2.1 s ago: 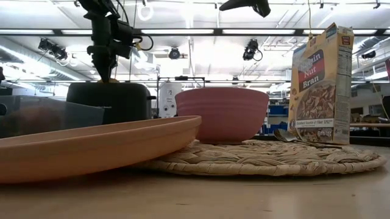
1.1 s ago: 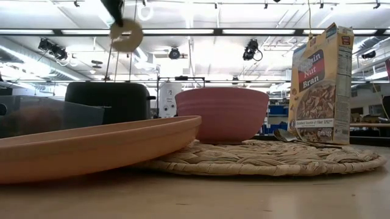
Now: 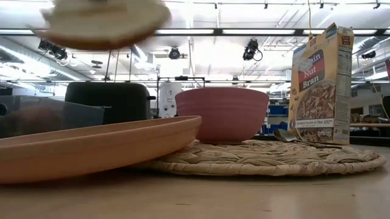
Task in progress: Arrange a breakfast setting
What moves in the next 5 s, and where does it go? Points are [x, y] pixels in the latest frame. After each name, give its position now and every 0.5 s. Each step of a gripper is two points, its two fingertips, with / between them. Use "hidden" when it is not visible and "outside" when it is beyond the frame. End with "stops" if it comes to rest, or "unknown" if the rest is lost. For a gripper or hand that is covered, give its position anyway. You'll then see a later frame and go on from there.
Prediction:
bagel half: [105, 13] [119, 109] [131, 114] [116, 128] [130, 129] [133, 129] [133, 129] [141, 129] [154, 129] [160, 129] [160, 129]
orange plate: [85, 150] [87, 148] [88, 147] [85, 150] [95, 140] [97, 137] [97, 137] [109, 137] [129, 136] [137, 136] [137, 136]
pink bowl: [222, 115] [222, 115] [222, 115] [222, 115] [222, 115] [222, 115] [222, 115] [223, 114] [227, 111] [229, 109] [231, 109]
robot's left gripper: [98, 6]/outside [109, 96]/[111, 92] [110, 95]/[119, 78] [120, 106]/[129, 88] [138, 127]/[143, 122] [146, 123]/[149, 118] [18, 106]/[1, 91] outside [54, 142]/[44, 142] [38, 145]/[23, 144] [38, 145]/[25, 143]
robot's right gripper: outside outside outside outside outside outside outside outside [274, 13]/[263, 31] [273, 87]/[257, 89] [262, 107]/[254, 106]

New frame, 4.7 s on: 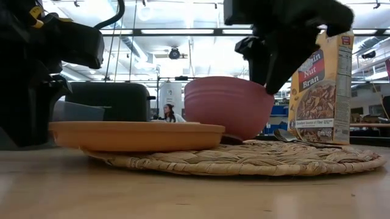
pink bowl: [229, 109] [232, 108] [233, 111] [234, 113] [235, 116] stops
red apple: hidden hidden hidden hidden [37, 125] [37, 125] [37, 125] [40, 125] [50, 125] stops
robot's left gripper: [38, 145]/[23, 144] [38, 144]/[26, 143] [38, 144]/[26, 143] [9, 144]/outside [39, 63]/[32, 37] [96, 56]/[104, 39] [35, 88]/[61, 89] [31, 105]/[60, 108] [59, 110]/[88, 106] [28, 117]/[60, 116] [40, 126]/[71, 124]
robot's right gripper: [268, 97]/[254, 97] [261, 107]/[257, 107] [279, 103]/[278, 103] [276, 111]/[275, 111] [276, 107]/[265, 105] [242, 14]/[230, 16] outside outside outside stops

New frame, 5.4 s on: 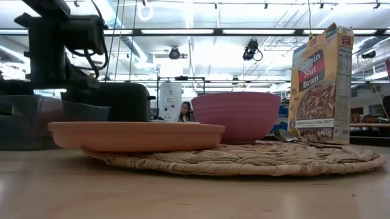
translucent grey plastic bin: [51, 123] [46, 123] [53, 123] [55, 124] [57, 124] [54, 124] [53, 124] [59, 124] stops
red apple: [49, 125] [54, 125] [66, 125] [70, 125] [71, 125] [67, 125] [67, 124] [82, 116] [124, 41] hidden hidden
robot's left gripper: [34, 125]/[68, 125] [38, 143]/[71, 140] [54, 133]/[84, 131] [61, 132]/[92, 126] [59, 134]/[93, 124] [49, 132]/[84, 125] [53, 133]/[85, 127] [69, 124]/[95, 118] [114, 58]/[131, 46] outside outside

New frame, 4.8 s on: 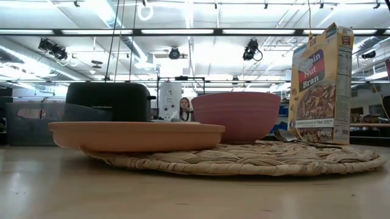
red apple: hidden hidden hidden hidden hidden hidden hidden [145, 36] [152, 65] [161, 101] [165, 112]
robot's left gripper: outside outside outside outside outside outside outside outside [95, 7]/outside stops
robot's right gripper: outside outside outside outside outside outside outside outside [160, 54]/[161, 55] [166, 80]/[166, 81] [163, 92]/[163, 92]

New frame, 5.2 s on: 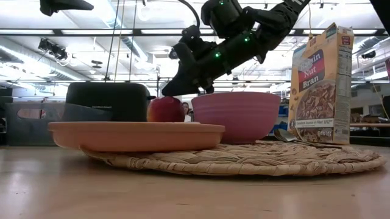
translucent pink cup: [389, 70] [389, 70] [389, 70] [389, 70] [389, 70] [389, 70] [389, 70] [348, 82] [285, 95] [255, 105] [250, 109]
robot's left gripper: [97, 8]/outside [97, 8]/outside [97, 8]/outside [101, 10]/outside [104, 8]/outside outside outside outside outside outside outside
robot's right gripper: [164, 93]/[164, 94] [161, 84]/[166, 87] [167, 38]/[174, 46] outside outside outside outside [371, 56]/[372, 56] [291, 73]/[291, 73] [266, 90]/[265, 90] [261, 93]/[260, 93]

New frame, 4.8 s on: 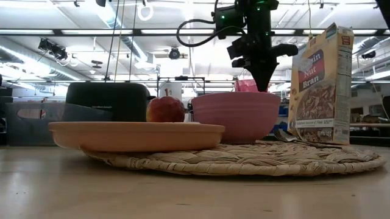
robot's left gripper: outside outside outside outside outside [138, 8]/outside [136, 31]/[141, 9] [123, 34]/[122, 14] [105, 40]/[96, 20] [106, 59]/[85, 41] [106, 62]/[87, 42]
robot's right gripper: [263, 92]/[262, 92] [259, 94]/[258, 94] [258, 94]/[253, 94] [260, 81]/[252, 81] [226, 13]/[225, 20] outside outside outside [305, 27]/[302, 30] [303, 32]/[300, 35] [303, 33]/[300, 35]

